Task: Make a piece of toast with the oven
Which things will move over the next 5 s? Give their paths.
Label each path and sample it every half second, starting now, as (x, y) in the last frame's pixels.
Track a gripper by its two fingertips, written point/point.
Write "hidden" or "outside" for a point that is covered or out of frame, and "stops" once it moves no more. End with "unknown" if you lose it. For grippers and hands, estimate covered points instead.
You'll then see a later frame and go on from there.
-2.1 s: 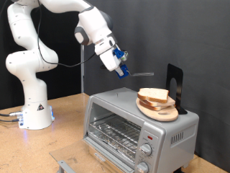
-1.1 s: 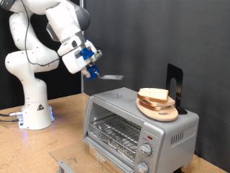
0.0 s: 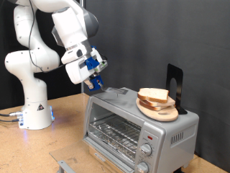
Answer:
slice of white bread: (153, 95) (153, 95) (153, 95) (154, 95) (155, 95) (155, 95) (155, 95) (157, 95) (156, 93) (153, 88) (147, 83)
spatula with blue grip block: (101, 85) (107, 88) (111, 89) (113, 88) (116, 88) (122, 89) (127, 90) (132, 92) (134, 90) (132, 86) (126, 81)
gripper: (93, 87)/(97, 83) (99, 92)/(104, 88) (104, 93)/(108, 89) (105, 90)/(110, 87) (108, 91)/(112, 88) (115, 92)/(118, 88) (121, 93)/(124, 89) (126, 95)/(130, 91) (129, 95)/(132, 91) (127, 89)/(130, 85) (120, 85)/(123, 80)

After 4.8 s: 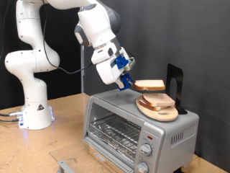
slice of white bread: (149, 85) (142, 81) (128, 84) (110, 84) (98, 84) (88, 96) (82, 120) (83, 133) (92, 136) (102, 136) (112, 134)
spatula with blue grip block: (129, 83) (122, 79) (108, 82) (91, 82) (79, 82) (71, 92) (64, 114) (65, 127) (73, 129) (83, 129) (90, 127)
gripper: (123, 86)/(126, 82) (117, 83)/(119, 79) (105, 87)/(108, 82) (85, 86)/(89, 81) (70, 85)/(76, 81) (63, 96)/(69, 91) (55, 116)/(63, 111) (56, 133)/(63, 127) (62, 131)/(67, 125) (75, 133)/(78, 127) (85, 131)/(86, 126)

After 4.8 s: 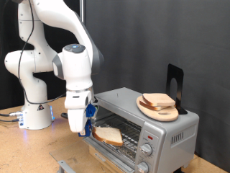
slice of white bread: (108, 136) (119, 132) (131, 128) stops
spatula with blue grip block: (89, 129) (93, 124) (96, 119) (94, 118) (78, 119) (77, 115) (76, 96) (80, 86) (96, 79) (109, 78) (116, 83)
gripper: (84, 133)/(86, 127) (86, 128)/(87, 123) (92, 122)/(93, 117) (90, 121)/(91, 116) (72, 121)/(75, 116) (70, 117)/(74, 112) (70, 97)/(73, 93) (73, 90)/(76, 86) (93, 82)/(94, 78) (108, 78)/(108, 75) (114, 86)/(114, 83)

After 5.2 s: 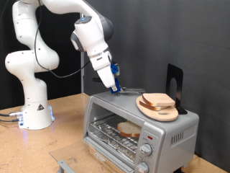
spatula with blue grip block: (118, 86) (120, 90) stops
gripper: (115, 89)/(115, 86) (117, 94)/(117, 88) (119, 94)/(118, 87) (122, 88)/(121, 82) (121, 84)/(120, 77) (110, 73)/(111, 66) (100, 71)/(102, 64) (80, 73)/(84, 64) (58, 76)/(63, 66) (60, 80)/(63, 63) (60, 82)/(67, 63)

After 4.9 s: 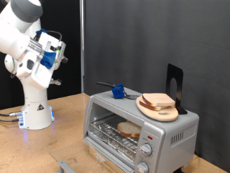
glass oven door with handle: (87, 163) (87, 163) (87, 163) (87, 163) (87, 163) (87, 163) (87, 163) (87, 163) (87, 163) (92, 154) (99, 142)
gripper: (60, 82)/(66, 64) (44, 85)/(54, 65) (39, 88)/(50, 69) (38, 102)/(47, 81) (39, 110)/(48, 89) (36, 127)/(48, 107) (43, 147)/(56, 128) (52, 157)/(63, 138) (56, 156)/(67, 138) (64, 138)/(70, 118) (71, 122)/(75, 102)

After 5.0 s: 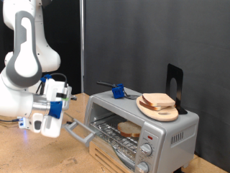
glass oven door with handle: (99, 142) (104, 138) (109, 133) (112, 130) stops
gripper: (71, 122)/(75, 102) (85, 111)/(88, 91) (84, 107)/(89, 88) (71, 113)/(78, 93) (72, 118)/(80, 97) (77, 125)/(84, 103) (86, 132)/(93, 109) (92, 138)/(99, 115) (99, 143)/(106, 120) (104, 150)/(112, 126) (99, 146)/(105, 122)

